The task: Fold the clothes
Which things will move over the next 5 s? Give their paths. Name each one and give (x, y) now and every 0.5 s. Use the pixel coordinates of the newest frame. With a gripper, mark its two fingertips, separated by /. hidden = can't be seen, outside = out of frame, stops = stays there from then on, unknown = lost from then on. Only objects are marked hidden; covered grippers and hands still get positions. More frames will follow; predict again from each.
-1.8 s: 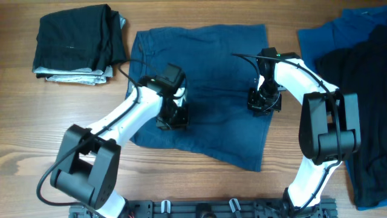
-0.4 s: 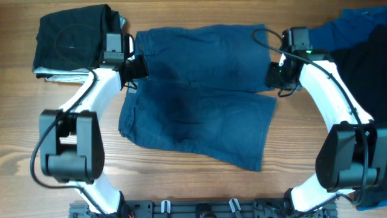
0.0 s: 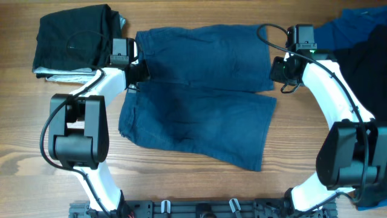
robot's left gripper: (137, 74)/(148, 71) (142, 74)/(148, 73) (146, 74)/(146, 74) (140, 76)/(147, 75) (143, 81)/(150, 80) (146, 80)/(150, 80) (145, 80)/(149, 80) (146, 80)/(146, 80) (141, 74)/(141, 74) (132, 76)/(135, 76) (120, 71)/(124, 70)
robot's right gripper: (279, 75)/(283, 76) (277, 80)/(280, 81) (277, 80)/(280, 81) (277, 81)/(280, 82) (277, 81)/(280, 82) (277, 81)/(280, 82) (277, 82)/(280, 83) (277, 82)/(280, 83) (277, 82)/(280, 83) (274, 81)/(276, 81) (262, 59)/(262, 59)

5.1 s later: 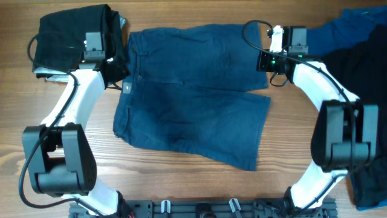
dark blue shorts: (197, 92) (201, 92) (208, 91) stops
robot's left gripper: (115, 74)/(118, 72) (115, 78)/(118, 77) (118, 86)/(119, 86) (127, 103)/(127, 103) (125, 108)/(139, 102) (125, 108)/(139, 101) (125, 108)/(139, 102) (126, 108)/(139, 102) (132, 130)/(148, 122) (130, 136)/(150, 124) (126, 139)/(143, 127)
robot's right gripper: (259, 59)/(259, 59) (264, 62)/(264, 62) (274, 46)/(278, 46) (283, 82)/(290, 85) (260, 159)/(267, 163) (252, 162)/(269, 175) (248, 165)/(262, 177) (250, 164)/(255, 168) (254, 161)/(254, 161) stops

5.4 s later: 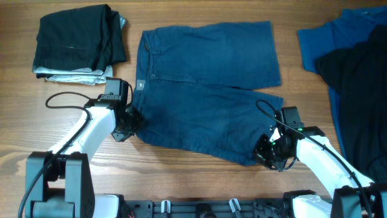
dark blue shorts: (208, 91) (204, 87) (201, 79) (204, 69) stops
robot's left gripper: (135, 130)/(135, 129) (130, 129)/(130, 129) (126, 106)/(126, 106) (126, 67)/(126, 67) (130, 64)/(131, 64) (133, 68)/(134, 68) (118, 46)/(138, 35) (142, 59)/(142, 59) (148, 54)/(148, 54) (146, 49)/(146, 49) (173, 30)/(175, 29)
robot's right gripper: (254, 159)/(254, 159) (265, 138)/(266, 138) (278, 92)/(278, 92) (269, 56)/(269, 56) (261, 42)/(261, 42) (251, 39)/(251, 39) (236, 37)/(259, 37) (246, 46)/(247, 46) (237, 43)/(237, 43) (236, 32)/(237, 32) (228, 27)/(228, 27)

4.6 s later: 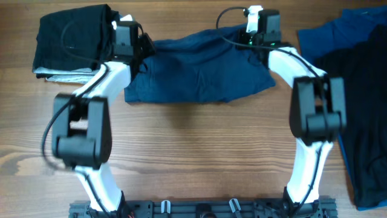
robot's left gripper: (146, 41)/(147, 40) (181, 35)/(184, 34) (175, 34)/(175, 34) (171, 35)/(171, 35) (177, 52)/(178, 52) (175, 47)/(175, 47) (174, 20)/(174, 20) (187, 37)/(187, 37) (189, 43)/(189, 43) (175, 32)/(176, 32) (153, 35)/(153, 35)
robot's right gripper: (237, 31)/(238, 31) (225, 32)/(225, 32) (226, 36)/(226, 36) (233, 27)/(233, 27) (227, 70)/(227, 70) (231, 102)/(232, 102) (233, 57)/(233, 57) (239, 39)/(239, 39) stops

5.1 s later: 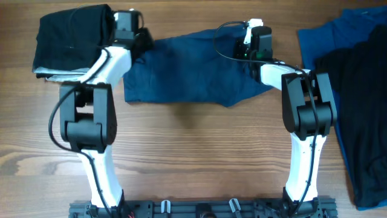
dark blue shorts: (202, 67) (202, 67) (202, 67) (202, 67) (202, 67) (202, 67) (202, 67) (202, 67) (202, 67) (207, 72) (212, 78)
robot's left gripper: (144, 41)/(144, 41) (138, 39)/(138, 39) (149, 39)/(149, 39) (148, 46)/(148, 46) (146, 47)/(146, 47) (144, 59)/(144, 59) (173, 69)/(173, 69) (181, 81)/(181, 81) (170, 59)/(170, 59) (133, 69)/(133, 69) (121, 77)/(141, 71)
robot's right gripper: (237, 41)/(238, 41) (234, 35)/(234, 35) (207, 37)/(207, 37) (215, 40)/(215, 40) (247, 26)/(247, 26) (258, 39)/(258, 39) (249, 87)/(250, 87) (250, 76)/(250, 76) (248, 73)/(249, 73) (261, 96)/(262, 96) (255, 84)/(256, 84)

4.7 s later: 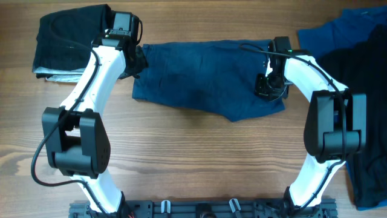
dark blue shorts: (212, 78) (212, 78) (212, 78) (211, 78) (211, 78) (209, 78) (203, 77) (199, 77) stops
robot's left gripper: (131, 70)/(133, 69) (124, 85)/(144, 79) (133, 90)/(156, 83) (135, 90)/(155, 83) (147, 90)/(148, 90) (140, 82)/(140, 82) (136, 73)/(137, 73) (135, 71)/(135, 71) (135, 71)/(135, 71) (133, 68)/(133, 68) (138, 70)/(138, 70)
robot's right gripper: (263, 97)/(263, 97) (235, 71)/(235, 71) (211, 86)/(212, 86) (206, 91)/(206, 91) (205, 91)/(206, 91) (207, 81)/(207, 81) (192, 103)/(192, 103) (188, 81)/(188, 81) (180, 79)/(180, 79) (192, 37)/(192, 37) (176, 62)/(177, 62)

